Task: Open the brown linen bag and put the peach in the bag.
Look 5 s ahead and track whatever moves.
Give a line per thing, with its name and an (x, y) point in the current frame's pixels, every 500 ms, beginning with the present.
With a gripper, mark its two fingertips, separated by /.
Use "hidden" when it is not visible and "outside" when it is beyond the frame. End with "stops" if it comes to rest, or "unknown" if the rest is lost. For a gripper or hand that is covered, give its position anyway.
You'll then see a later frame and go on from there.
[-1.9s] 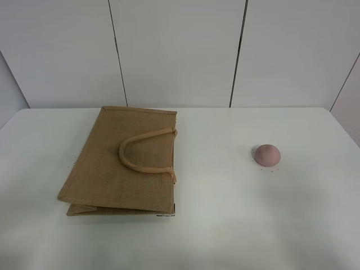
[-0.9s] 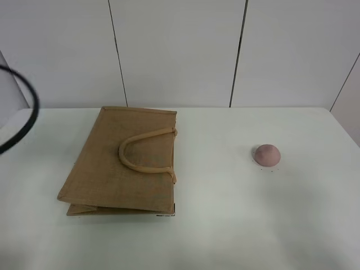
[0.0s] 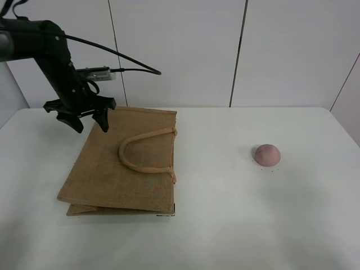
brown linen bag: (125, 162) (125, 162) (125, 163) (126, 164) (125, 162) (124, 154) (122, 148) stops
pink peach: (267, 155) (267, 155) (267, 155) (267, 155) (267, 155) (267, 155) (267, 155) (267, 155) (267, 155) (267, 155) (270, 146)
left gripper: (80, 133)/(106, 132) (105, 144)/(128, 144) (113, 152)/(128, 152) (120, 158)/(127, 158) (114, 125)/(121, 127) (95, 70)/(105, 73) (82, 48)/(94, 51) stops
right gripper: outside outside outside outside outside outside outside (282, 145)/(322, 141) (257, 153)/(291, 149) (253, 157)/(283, 155) (264, 147)/(279, 142)

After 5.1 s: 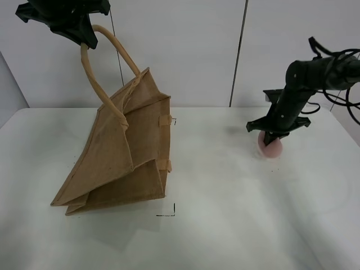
pink peach: (270, 145) (222, 79) (188, 104) (153, 129) (126, 149) stops
left gripper: (82, 46)/(93, 49) (76, 37)/(89, 40) (76, 36)/(89, 40) (76, 36)/(88, 40) (75, 36)/(88, 39) (75, 36)/(88, 39) (75, 36)/(88, 39) (75, 36)/(88, 39) (75, 36)/(88, 39) (75, 36)/(88, 39) (83, 46)/(95, 49)
right gripper: (265, 145)/(278, 140) (217, 82)/(231, 76) (182, 103)/(194, 99) (146, 124)/(157, 122) (133, 139)/(145, 137) (193, 130)/(214, 128) (252, 121)/(283, 120) (285, 134)/(324, 132) (327, 192)/(351, 190) outside outside

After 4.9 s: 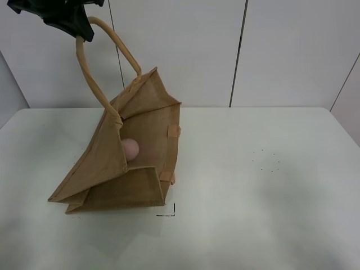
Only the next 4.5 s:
brown linen bag: (126, 149) (129, 162) stops
left gripper: (78, 38)/(90, 42) (110, 88)/(119, 90) (125, 128)/(139, 129) (97, 126)/(121, 129) (55, 126)/(80, 125) (24, 124)/(55, 122) (0, 187)/(3, 184) outside outside outside

